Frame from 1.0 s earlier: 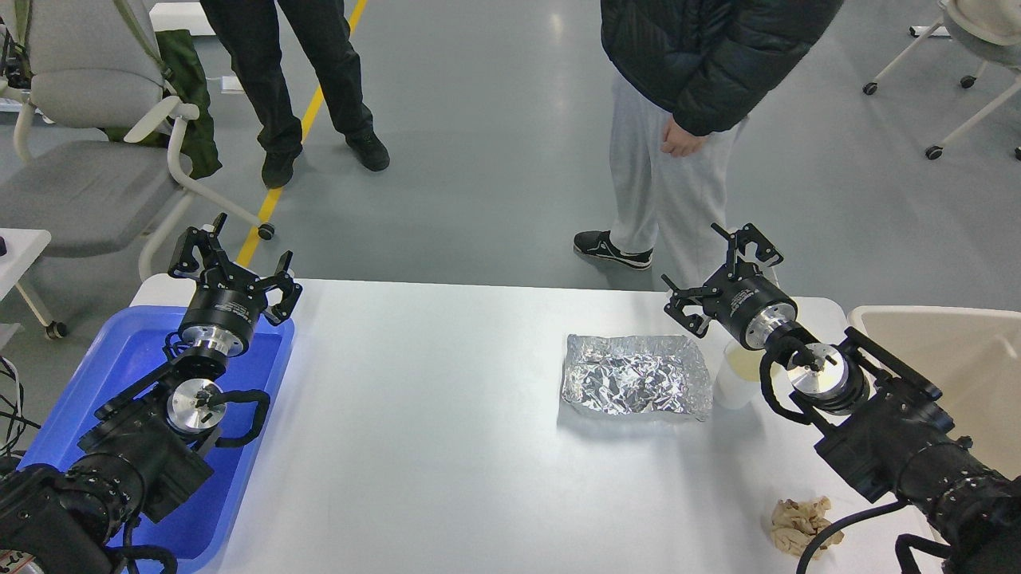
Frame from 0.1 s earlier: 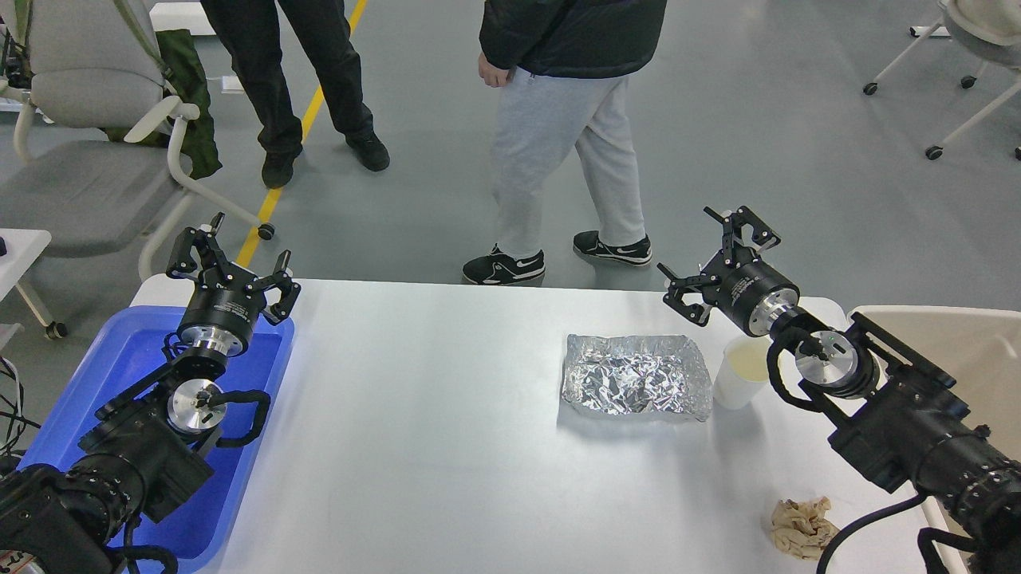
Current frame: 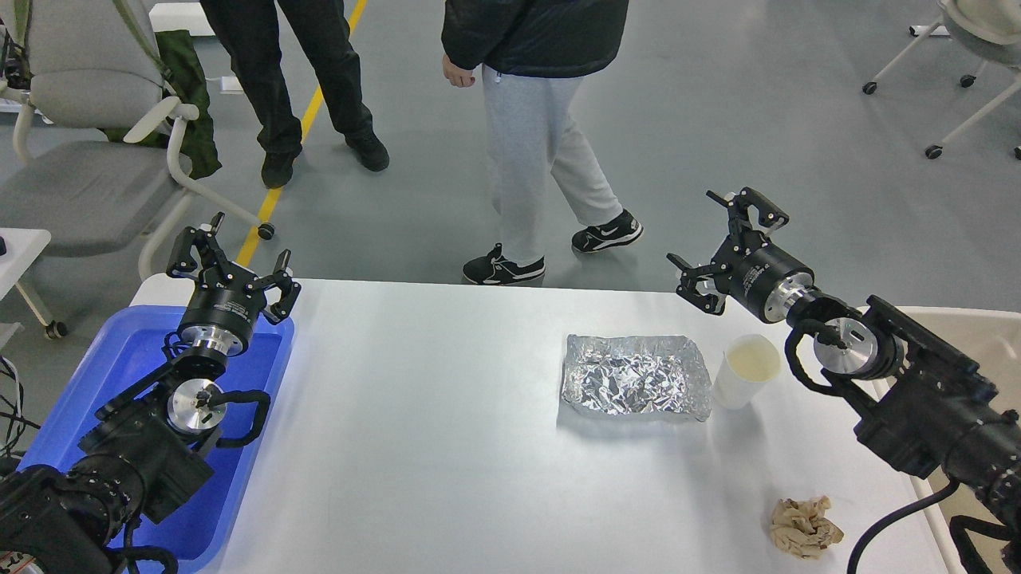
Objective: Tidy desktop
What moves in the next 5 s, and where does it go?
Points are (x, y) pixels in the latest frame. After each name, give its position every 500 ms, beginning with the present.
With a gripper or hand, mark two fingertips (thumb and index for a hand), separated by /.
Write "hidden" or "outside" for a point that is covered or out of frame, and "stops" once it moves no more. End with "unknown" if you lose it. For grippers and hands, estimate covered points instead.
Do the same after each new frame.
white paper cup: (747, 371) (747, 371) (747, 371) (747, 371) (747, 371) (746, 371) (746, 371) (745, 371) (744, 371) (747, 360) (767, 309)
bystander's hand: (445, 73)/(455, 84) (427, 76)/(437, 87) (487, 54)/(499, 62) outside (450, 16)/(455, 27) (439, 22)/(445, 35) outside outside outside outside outside
robot's right gripper: (717, 199)/(675, 251) (712, 208)/(719, 264) (774, 274)/(823, 293) (781, 304)/(834, 314) (765, 325)/(817, 333) (749, 340)/(800, 346) (748, 351)/(792, 353) (752, 351)/(776, 352) (754, 352)/(754, 352) (756, 344)/(756, 344) (768, 296)/(768, 296)

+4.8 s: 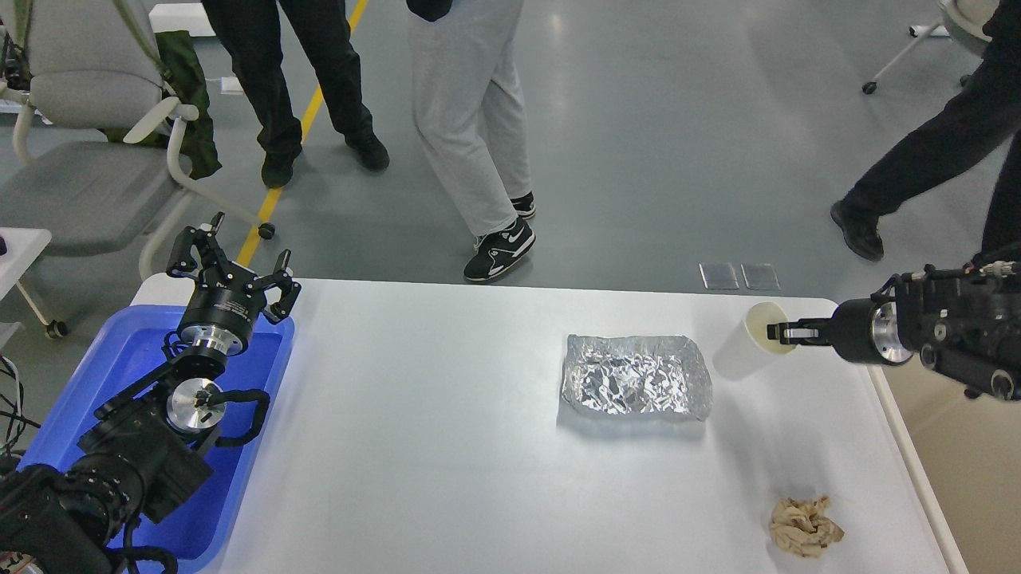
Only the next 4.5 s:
white paper cup: (753, 341) (788, 261) (891, 232) hidden (1009, 350) (999, 376) (989, 401) hidden hidden hidden
robot's right gripper: (759, 325)/(759, 325) (796, 236)/(796, 236) (912, 200)/(912, 200) outside outside outside outside outside (993, 299)/(954, 355) (820, 145)/(766, 198)

